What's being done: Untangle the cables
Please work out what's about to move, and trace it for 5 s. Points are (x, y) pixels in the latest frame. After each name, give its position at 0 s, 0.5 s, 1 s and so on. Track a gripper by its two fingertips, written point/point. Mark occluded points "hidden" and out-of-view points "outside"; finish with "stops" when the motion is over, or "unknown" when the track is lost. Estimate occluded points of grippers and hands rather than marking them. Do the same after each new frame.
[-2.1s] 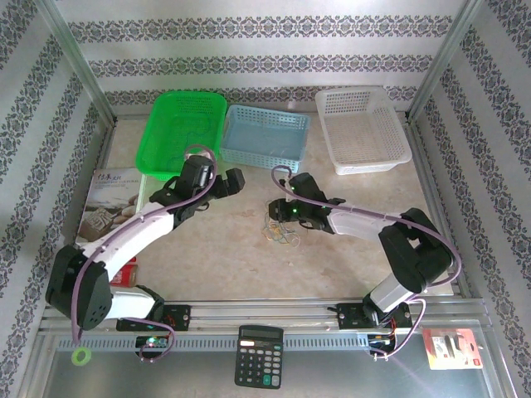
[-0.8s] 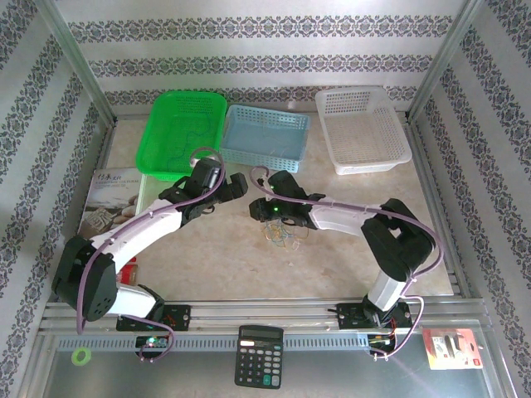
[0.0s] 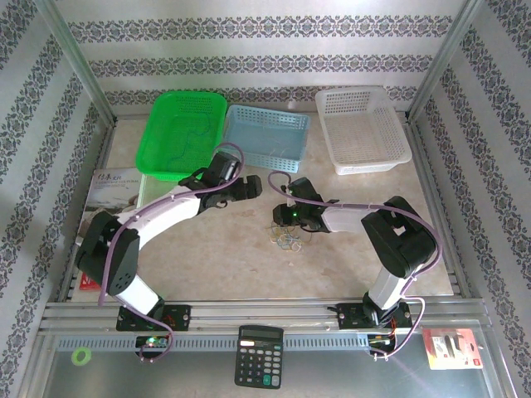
white cable: (282, 230) (281, 228) (280, 226) (280, 224) (280, 224) (280, 224) (280, 224) (279, 220) (276, 216) (275, 211) (274, 192)
yellow cable: (281, 234) (280, 234) (279, 233) (278, 233) (278, 233) (278, 233) (278, 233) (278, 233) (276, 233) (272, 228) (270, 230)
robot's left gripper: (231, 191)/(257, 187) (233, 191)/(259, 189) (234, 190)/(259, 190) (252, 194)/(274, 197) (263, 197)/(277, 200) (266, 200)/(277, 203) (275, 203)/(275, 203) (274, 184)/(274, 184) (270, 170)/(270, 170) (270, 167)/(270, 167) (274, 154)/(274, 154)
robot's right gripper: (275, 216)/(279, 215) (275, 206)/(285, 206) (293, 231)/(298, 231) (289, 231)/(291, 230) (289, 231)/(291, 231) (289, 231)/(291, 231) (289, 231)/(291, 231) (289, 231)/(291, 231) (284, 229)/(292, 229) (280, 215)/(292, 212) (270, 209)/(282, 204)

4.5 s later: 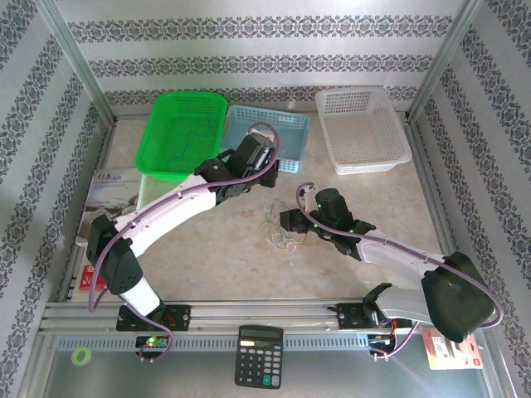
white cable: (275, 211) (274, 193) (271, 174) (257, 151) (227, 112) (247, 110) (256, 130) (257, 133) (252, 137) stops
robot's left gripper: (270, 166)/(270, 166) (274, 154)/(274, 154) (267, 124)/(267, 124) (249, 95)/(249, 95) (229, 38)/(229, 38) (241, 51)/(241, 51) (252, 61)/(252, 61) (258, 70)/(258, 70) (242, 92)/(268, 93) (245, 118)/(273, 121) (213, 195)/(240, 191)
robot's right gripper: (280, 215)/(292, 212) (270, 209)/(282, 204) (272, 215)/(282, 212) (273, 216)/(284, 213) (272, 216)/(284, 213) (271, 208)/(282, 205) (290, 194)/(302, 194) (309, 204)/(322, 204) (310, 210)/(324, 211) (305, 212)/(317, 214) (282, 212)/(289, 211)

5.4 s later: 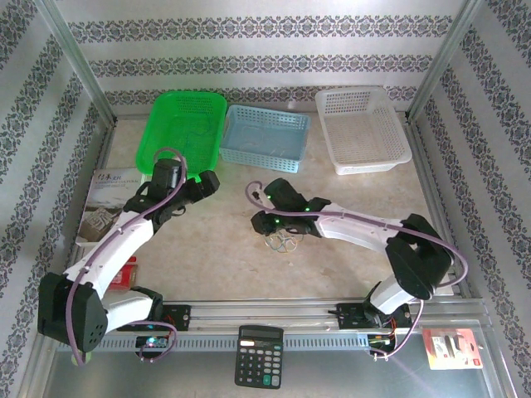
yellow cable: (265, 227) (265, 230) (264, 232) (260, 230) (245, 210) (251, 200) (257, 192) (263, 186) (265, 185) (266, 183) (267, 178)
yellow cable: (285, 237) (285, 237) (284, 237) (278, 235) (257, 227) stops
multicoloured cable bundle: (279, 231) (280, 233) (279, 233) (274, 232) (254, 226) stops
robot's left gripper: (190, 192)/(214, 181) (177, 187)/(200, 173) (176, 188)/(198, 173) (176, 187)/(198, 172) (185, 186)/(206, 172) (206, 192)/(226, 180) (218, 195)/(237, 185) (243, 190)/(252, 177) (258, 180)/(260, 171) (264, 175)/(264, 172) (248, 155)/(248, 155)
robot's right gripper: (255, 223)/(260, 221) (250, 230)/(254, 227) (250, 232)/(255, 229) (248, 227)/(248, 227) (249, 199)/(249, 198) (253, 192)/(253, 192) (260, 183)/(260, 183) (265, 176)/(265, 176) (265, 174)/(265, 174) (266, 175)/(266, 175) (273, 181)/(273, 181)

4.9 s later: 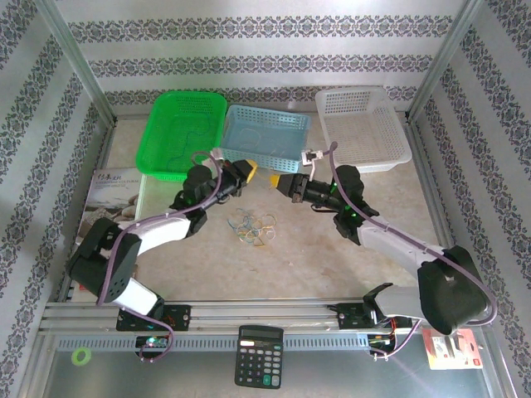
yellow cable: (267, 182) (267, 163) (267, 150) (267, 159) (268, 175) (281, 186) (299, 179) (322, 158) (344, 138) (344, 149) (340, 166)
robot's left gripper: (255, 164)/(255, 164) (247, 134)/(247, 134) (249, 129)/(249, 129) (249, 134)/(249, 134) (253, 146)/(253, 146) (271, 157)/(271, 157) (277, 160)/(277, 160) (265, 159)/(284, 156) (256, 161)/(276, 157) stops
robot's right gripper: (271, 178)/(271, 178) (271, 192)/(271, 192) (265, 203)/(267, 203) (287, 193)/(293, 194) (287, 182)/(299, 179) (269, 183)/(281, 175) (274, 178)/(274, 178) (307, 157)/(307, 157) (354, 117)/(355, 117) (351, 138)/(351, 138) (337, 164)/(337, 164)

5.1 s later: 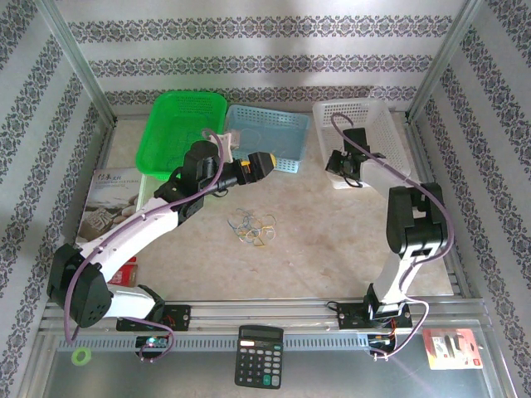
yellow cable: (339, 168) (346, 158) (350, 154) stops
yellow cable: (257, 229) (257, 229) (257, 229) (257, 229) (257, 229) (257, 229) (259, 228) (264, 217) stops
robot's left gripper: (254, 165)/(274, 161) (254, 165)/(274, 161) (251, 166)/(271, 162) (239, 178)/(262, 174) (205, 192)/(230, 184) (202, 198)/(227, 189) (202, 198)/(227, 190) (215, 198)/(239, 194) (236, 203)/(250, 196) (243, 200)/(253, 196) (250, 196)/(251, 196)
robot's right gripper: (336, 166)/(336, 166) (353, 134)/(354, 135) (351, 127)/(362, 133) (326, 124)/(338, 128) (265, 205)/(278, 203) (258, 226)/(271, 223) (267, 221)/(267, 221) (276, 202)/(276, 202) stops

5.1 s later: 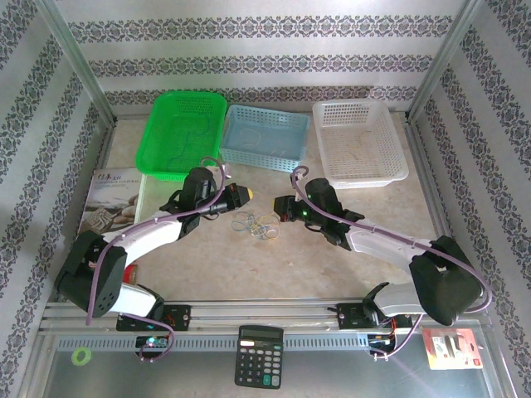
yellow cable: (263, 216) (262, 210) (265, 203) (268, 197) (267, 189) (268, 186) (265, 181) (274, 171) (309, 151) (342, 139) (354, 143)
robot's left gripper: (251, 194)/(251, 194) (258, 182)/(258, 182) (259, 179)/(259, 179) (259, 176)/(259, 176) (260, 167)/(260, 167) (257, 164)/(257, 164) (255, 159)/(255, 159) (251, 155)/(251, 155) (248, 155)/(257, 151) (246, 157)/(260, 151) (240, 166)/(257, 162)
robot's right gripper: (273, 202)/(274, 202) (269, 204)/(274, 203) (283, 190)/(294, 189) (285, 185)/(288, 185) (287, 182)/(297, 179) (277, 187)/(289, 181) (269, 191)/(269, 191) (293, 179)/(293, 179) (306, 163)/(307, 162) (359, 130)/(359, 130) (357, 129)/(363, 133)

